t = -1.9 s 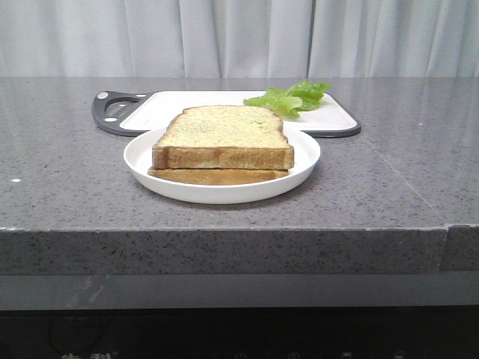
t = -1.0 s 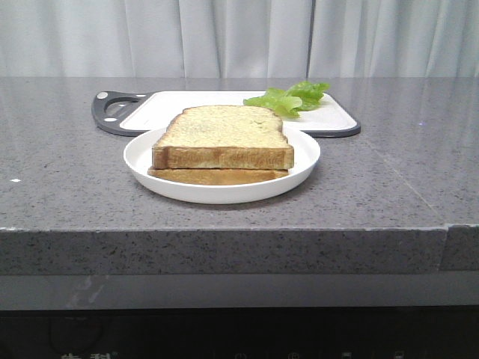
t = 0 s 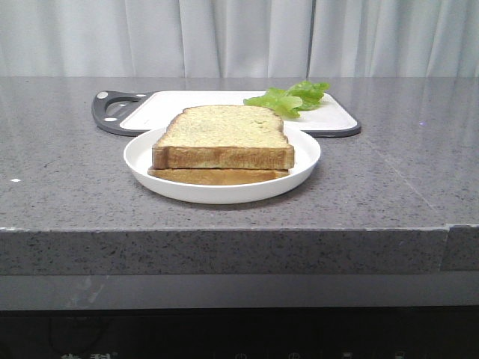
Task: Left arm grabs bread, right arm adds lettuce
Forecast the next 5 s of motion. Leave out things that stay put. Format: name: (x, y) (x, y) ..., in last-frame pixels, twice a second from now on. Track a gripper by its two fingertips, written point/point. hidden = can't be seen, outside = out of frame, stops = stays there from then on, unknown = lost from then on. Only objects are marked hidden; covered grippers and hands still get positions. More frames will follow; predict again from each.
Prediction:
slice of bread: (223, 137) (223, 137) (223, 137) (223, 137) (223, 137) (223, 137) (223, 137) (220, 133) (135, 36) (79, 39) (69, 43)
robot's left gripper: outside outside outside (39, 53)/(68, 31) (149, 111)/(176, 92) (165, 139)/(192, 120) (171, 143)/(187, 132) (178, 133)/(180, 131) outside outside outside
robot's right gripper: outside outside outside outside outside outside outside outside outside outside (422, 2)/(466, 19)

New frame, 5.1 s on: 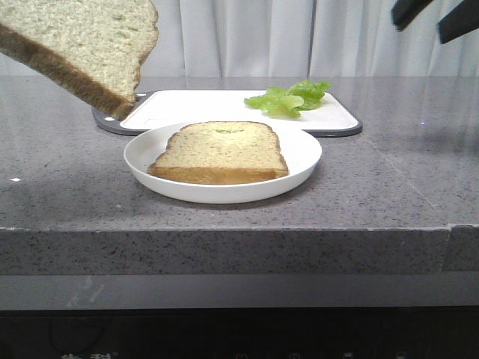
green lettuce leaf: (288, 99) (288, 99) (288, 99) (286, 95) (281, 63) (273, 1) (240, 39) (207, 78) (211, 105) (217, 121) (221, 134)
robot's right gripper: (402, 11)/(442, 29) (330, 59)/(357, 76) (300, 78)/(322, 96) (301, 86)/(305, 90) (295, 38)/(296, 39) outside outside (232, 35)/(233, 39) (238, 80)/(242, 89) (258, 76)/(277, 112) outside/(359, 18)

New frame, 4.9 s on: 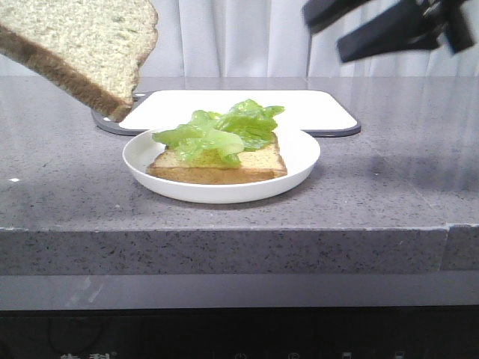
slice of bread: (69, 43) (68, 38) (117, 35) (204, 63) (221, 109) (214, 114) stops
robot's left gripper: outside outside outside (164, 36)/(166, 33) (176, 97)/(180, 89) (121, 94)/(138, 58) outside outside outside outside outside
robot's right gripper: (305, 21)/(332, 55) outside outside outside outside outside outside outside outside stops

